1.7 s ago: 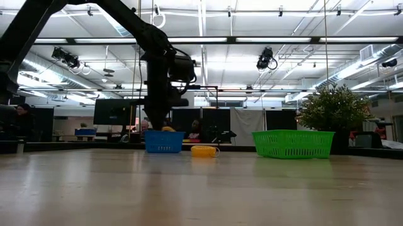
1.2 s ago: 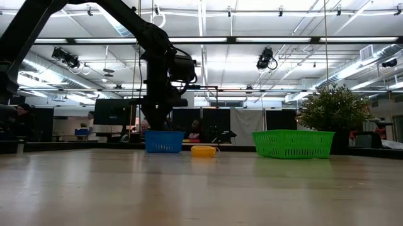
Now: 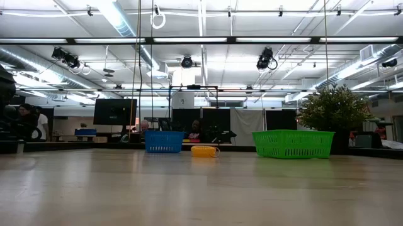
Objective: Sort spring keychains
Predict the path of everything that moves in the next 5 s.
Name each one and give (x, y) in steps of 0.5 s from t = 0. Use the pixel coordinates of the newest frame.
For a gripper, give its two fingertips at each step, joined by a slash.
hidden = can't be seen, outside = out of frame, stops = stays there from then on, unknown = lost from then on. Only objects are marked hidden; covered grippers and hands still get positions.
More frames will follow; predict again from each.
robot's left gripper: outside outside outside outside (225, 5)/(225, 5) (210, 54)/(212, 53) (204, 97)/(215, 92) (193, 126)/(208, 125) (189, 142)/(204, 142) (189, 149)/(201, 150) (194, 149)/(197, 149)

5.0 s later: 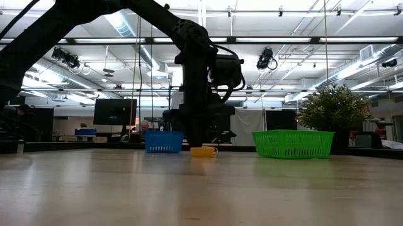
yellow spring keychain: (203, 149) (207, 105) (210, 62) hidden hidden hidden hidden hidden (165, 46) (168, 97) (163, 116)
robot's left gripper: (194, 149)/(197, 149) (200, 133)/(203, 132) (205, 71)/(207, 70) (215, 11)/(216, 10) outside outside outside (155, 10)/(156, 9) (159, 50)/(160, 50) (163, 97)/(165, 97) (154, 118)/(156, 118)

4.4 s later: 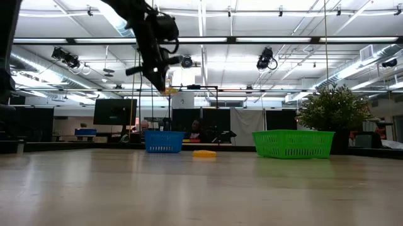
yellow spring keychain: (169, 92) (163, 116) hidden hidden hidden hidden hidden hidden hidden hidden hidden
robot's left gripper: (162, 91)/(164, 90) (155, 115)/(157, 115) (152, 132)/(154, 132) (153, 133)/(155, 133) (151, 131)/(158, 131) (194, 56)/(198, 53) (221, 8)/(221, 6) (226, 50)/(227, 47) (216, 80)/(219, 76) (205, 116)/(208, 115) (207, 138)/(209, 138)

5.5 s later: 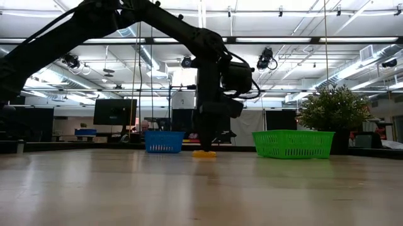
yellow spring keychain: (204, 154) (207, 154) (206, 144) (214, 88) (236, 21) (256, 2) hidden hidden hidden (171, 23) (167, 67)
robot's left gripper: (204, 149)/(206, 149) (205, 154)/(206, 154) (201, 147)/(201, 147) (211, 90)/(211, 90) (234, 16)/(234, 15) outside outside outside (165, 2)/(165, 2) (167, 19)/(167, 19) (164, 69)/(165, 69)

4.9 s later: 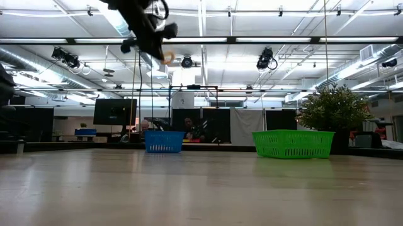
yellow spring keychain: (167, 58) (170, 97) (171, 120) (169, 129) (169, 129) hidden hidden hidden hidden hidden hidden
robot's left gripper: (163, 58)/(163, 58) (166, 98)/(167, 98) (164, 124)/(165, 124) (162, 130)/(163, 130) (161, 130)/(166, 130) (162, 123)/(169, 123) (185, 54)/(185, 54) outside outside outside outside

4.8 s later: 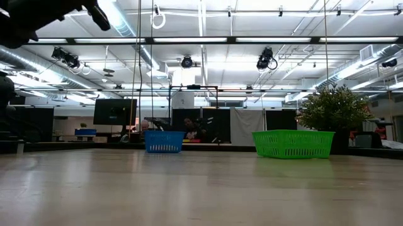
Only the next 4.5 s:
robot's left gripper: outside outside outside outside (102, 47)/(102, 47) (104, 60)/(104, 59) (105, 55)/(105, 54) stops

